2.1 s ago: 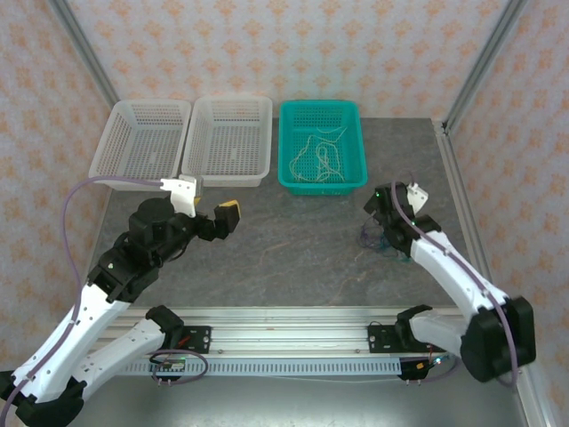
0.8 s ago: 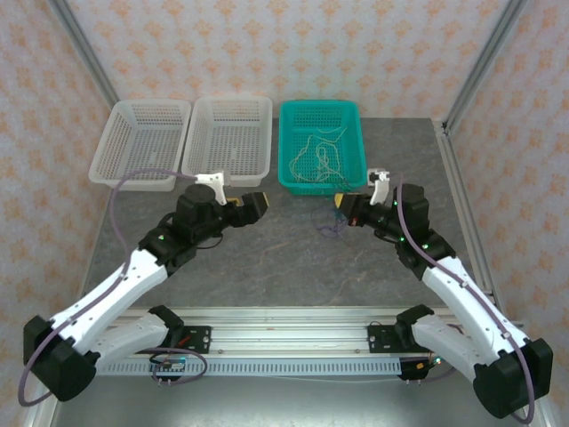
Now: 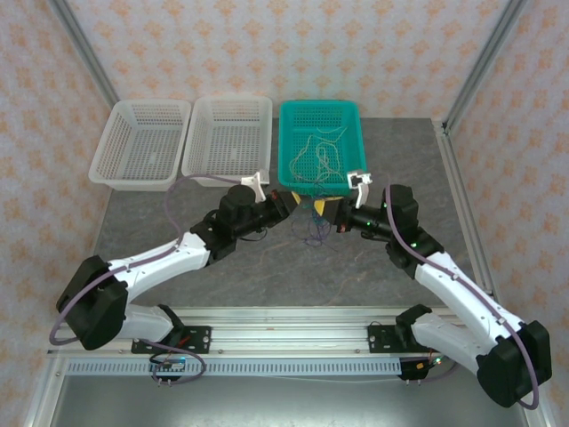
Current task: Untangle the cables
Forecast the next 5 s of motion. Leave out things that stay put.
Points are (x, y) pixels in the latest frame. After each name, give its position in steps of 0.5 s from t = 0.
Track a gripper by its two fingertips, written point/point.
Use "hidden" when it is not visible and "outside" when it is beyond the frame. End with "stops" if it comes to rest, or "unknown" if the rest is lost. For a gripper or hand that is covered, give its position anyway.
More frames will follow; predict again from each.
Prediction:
dark purple cable: (310, 222) (314, 233) (312, 230) (310, 227) (304, 226) (292, 226) (279, 226) (272, 225) (274, 222) (275, 219) (283, 219)
blue-purple cable: (315, 230) (317, 238) (316, 236) (315, 235) (310, 235) (302, 237) (294, 239) (297, 239) (317, 236) (337, 232) (364, 235)
green cable: (317, 207) (318, 216) (317, 215) (316, 214) (313, 216) (307, 226) (302, 237) (305, 241) (321, 234) (337, 228) (369, 228)
robot's left gripper: (298, 198)/(299, 198) (285, 190)/(294, 185) (291, 198)/(302, 192) (285, 198)/(299, 190) (298, 194)/(299, 193) (260, 184)/(261, 184) (212, 185)/(212, 185) (225, 191)/(226, 191) (223, 192)/(223, 192) (181, 194)/(182, 194) (164, 193)/(165, 193)
robot's right gripper: (317, 203)/(318, 203) (319, 212)/(320, 212) (316, 210)/(316, 210) (320, 204)/(320, 203) (314, 205)/(315, 205) (354, 227)/(357, 229) (366, 222)/(378, 233) (298, 228)/(316, 225) (279, 234)/(295, 230) (320, 227)/(323, 227) (377, 224)/(381, 228)

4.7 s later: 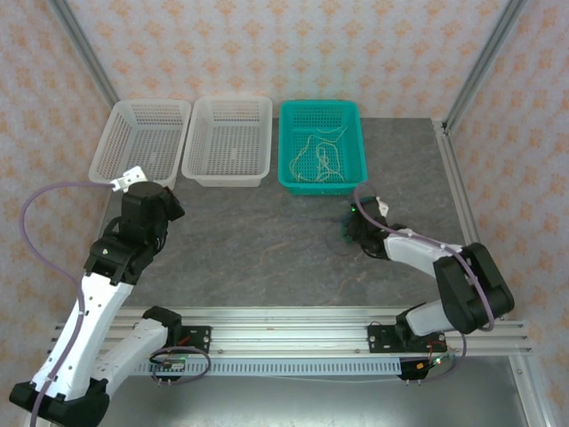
dark purple cable: (277, 219) (286, 220) (286, 227) (284, 222) (285, 218) (293, 220) (302, 222) (305, 218) (302, 204) (309, 169) (319, 128)
blue-purple cable: (348, 232) (375, 237) (362, 232) (363, 225) (359, 221) (335, 230) (311, 238) (310, 236) (302, 226) (279, 228) (251, 233)
green cable: (349, 227) (381, 229) (367, 232) (370, 226) (368, 223) (343, 230) (319, 237) (314, 235) (305, 223) (280, 226) (251, 233)
robot's left gripper: (163, 192)/(163, 192) (162, 193)/(162, 193) (175, 196)/(175, 196) (180, 197)/(180, 197) (170, 185)/(170, 185) (162, 195)/(175, 188) (186, 213)/(202, 207) (257, 236)/(275, 239) (299, 230)/(313, 233) (270, 232)/(271, 232) (236, 237)/(242, 236)
robot's right gripper: (355, 227)/(358, 229) (391, 229)/(395, 235) (367, 210)/(380, 223) (306, 224)/(331, 216) (288, 229)/(301, 217) (294, 213)/(295, 213) (304, 184)/(304, 184) (306, 178)/(306, 178) (307, 162)/(307, 162) (383, 136)/(383, 136) (411, 110)/(411, 111)

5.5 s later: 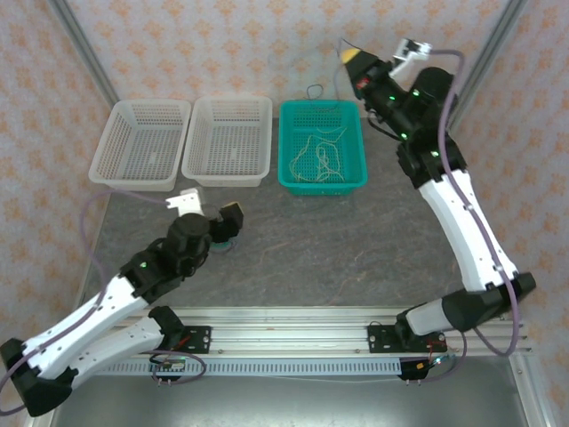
dark purple cable: (329, 87) (262, 103) (227, 122) (238, 146) stops
blue-purple cable: (224, 238) (222, 234) (220, 232) (220, 232) (220, 232) (222, 234) (243, 233) (277, 241) (281, 238) (285, 224) (278, 221)
green cable: (221, 240) (224, 237) (225, 235) (225, 235) (225, 235) (226, 236) (249, 233) (284, 246) (288, 243) (291, 226) (281, 222)
robot's left gripper: (203, 211)/(234, 205) (173, 216)/(206, 207) (169, 228)/(201, 218) (176, 226)/(206, 215) (186, 228)/(212, 213) (205, 237)/(229, 224) (235, 231)/(236, 231) (268, 241)/(270, 241) (274, 238)/(275, 238) (283, 228)/(284, 228) (272, 222)/(273, 221)
robot's right gripper: (345, 55)/(345, 56) (240, 43)/(240, 43) (221, 105)/(221, 105) (221, 140)/(239, 144) (269, 148)/(293, 146) (320, 204)/(348, 198) (310, 209)/(337, 210) (302, 226)/(327, 231) (316, 251)/(336, 249) (301, 243)/(313, 235) (304, 231)/(304, 231)

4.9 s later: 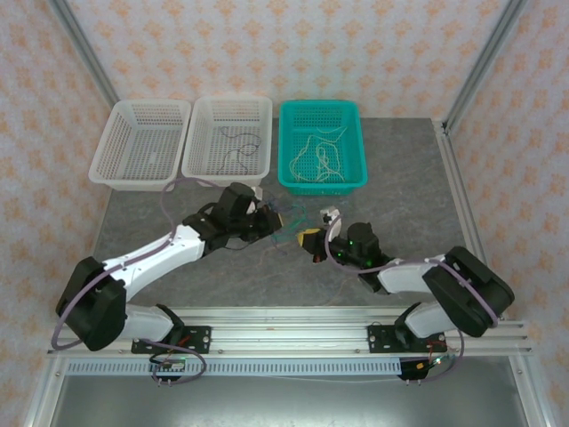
blue-purple cable: (284, 222) (253, 220) (271, 231) (280, 227) (294, 229) (300, 209) (325, 188) (359, 178) (364, 190) (353, 203) (309, 229)
green cable: (291, 222) (243, 223) (276, 243) (282, 240) (298, 246) (283, 241) (304, 232) (351, 219) (359, 212) (344, 219) (307, 243)
robot's left gripper: (280, 224)/(281, 223) (226, 223)/(233, 220) (209, 234)/(234, 227) (244, 228)/(271, 243) (273, 216)/(299, 235) (286, 216)/(296, 219) (255, 234)/(270, 235) (256, 221)/(284, 228) (298, 202)/(325, 211) (334, 181)/(359, 188) (336, 190)/(337, 190)
robot's right gripper: (299, 234)/(299, 234) (342, 209)/(343, 209) (320, 203)/(320, 203) (309, 193)/(309, 193) (301, 190)/(302, 190) (318, 171)/(318, 171) (396, 103)/(396, 104) (348, 95)/(348, 96) (328, 124)/(328, 124) (331, 115)/(331, 115) (330, 118)/(330, 118)

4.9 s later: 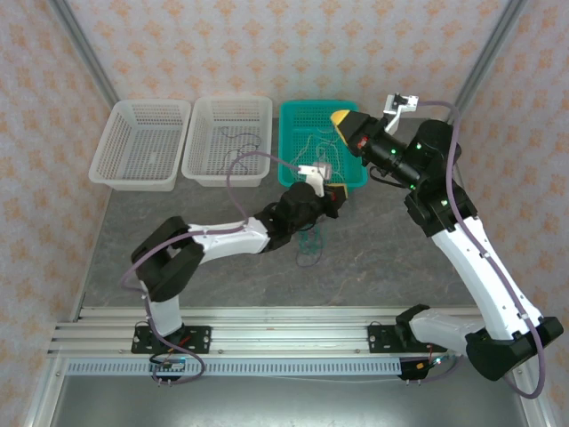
blue-purple cable: (314, 224) (292, 249) (288, 259) (285, 267) (279, 258) (273, 246) (277, 242) (282, 237) (288, 239) (290, 252) (292, 260)
green cable: (310, 238) (292, 262) (291, 261) (290, 260) (286, 254) (286, 245) (310, 237) (335, 228) (337, 228) (337, 240) (337, 251)
robot's left gripper: (344, 186)/(345, 186) (319, 207)/(319, 207) (308, 219)/(308, 219) (302, 218)/(302, 218) (290, 221)/(290, 221) (258, 204)/(258, 204) (197, 220)/(197, 220) (181, 228)/(181, 228) (180, 233)/(180, 233) (201, 233)/(201, 233) (203, 231)/(203, 231)
robot's right gripper: (334, 116)/(334, 117) (312, 156)/(322, 167) (343, 199)/(359, 211) (306, 256)/(319, 242) (288, 261)/(291, 253) (298, 248)/(298, 248) (364, 211)/(365, 211) (411, 210)/(411, 210) (404, 215)/(404, 216) (377, 207)/(399, 214) (328, 215)/(347, 223)

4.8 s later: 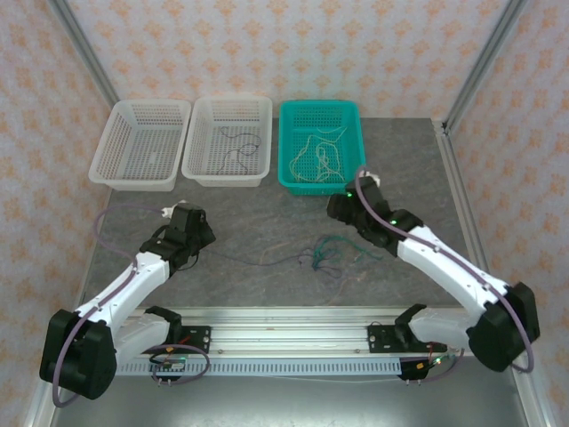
blue-purple cable: (292, 262) (292, 259) (292, 256) (306, 243) (313, 251) (302, 248) (295, 245) (302, 244) (308, 240) (313, 241) (313, 246)
green cable: (337, 250) (338, 253) (339, 257) (370, 246) (396, 248) (381, 243) (375, 233) (360, 220) (363, 217) (377, 224) (393, 238)
robot's left gripper: (203, 231)/(203, 231) (202, 231)/(202, 231) (199, 231)/(200, 231) (166, 233)/(167, 233) (164, 235)/(164, 234) (177, 238)/(191, 229) (184, 216)/(206, 206) (277, 226)/(298, 243) (329, 233)/(343, 246) (298, 216)/(298, 216) (217, 199)/(217, 199)
robot's right gripper: (336, 202)/(357, 207) (322, 228)/(342, 241) (336, 242)/(346, 251) (398, 236)/(399, 236) (419, 236)/(419, 236) (397, 224)/(397, 224) (389, 211)/(389, 211) (371, 192)/(371, 192) (368, 189)/(368, 189) (395, 195)/(395, 195) (417, 223)/(417, 223)

